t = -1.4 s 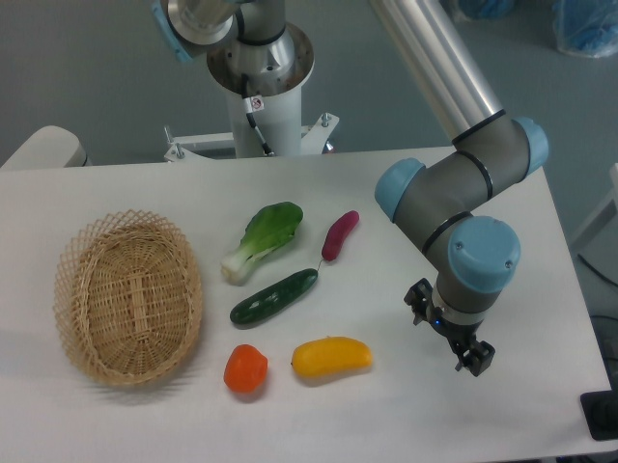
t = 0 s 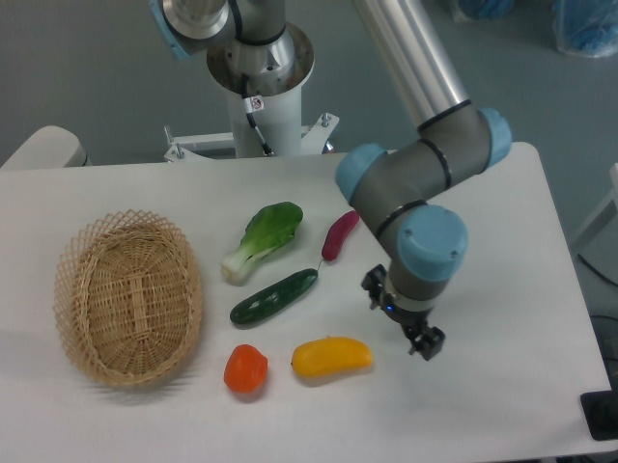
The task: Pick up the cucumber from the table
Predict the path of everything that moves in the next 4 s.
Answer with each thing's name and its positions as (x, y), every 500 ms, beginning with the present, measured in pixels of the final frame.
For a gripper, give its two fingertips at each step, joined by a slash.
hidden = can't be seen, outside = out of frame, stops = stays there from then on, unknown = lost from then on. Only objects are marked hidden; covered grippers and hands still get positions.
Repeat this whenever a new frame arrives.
dark green cucumber: (274, 297) (274, 297) (274, 297) (274, 297) (279, 307) (303, 308) (328, 307) (365, 316) (407, 343)
gripper: (417, 347)/(381, 306) (355, 325)/(320, 287) (324, 315)/(288, 281) (317, 316)/(282, 282) (312, 312)/(284, 285) (306, 308)/(291, 294) (328, 303)/(322, 297) (379, 306)/(373, 299) (427, 333)/(422, 328)

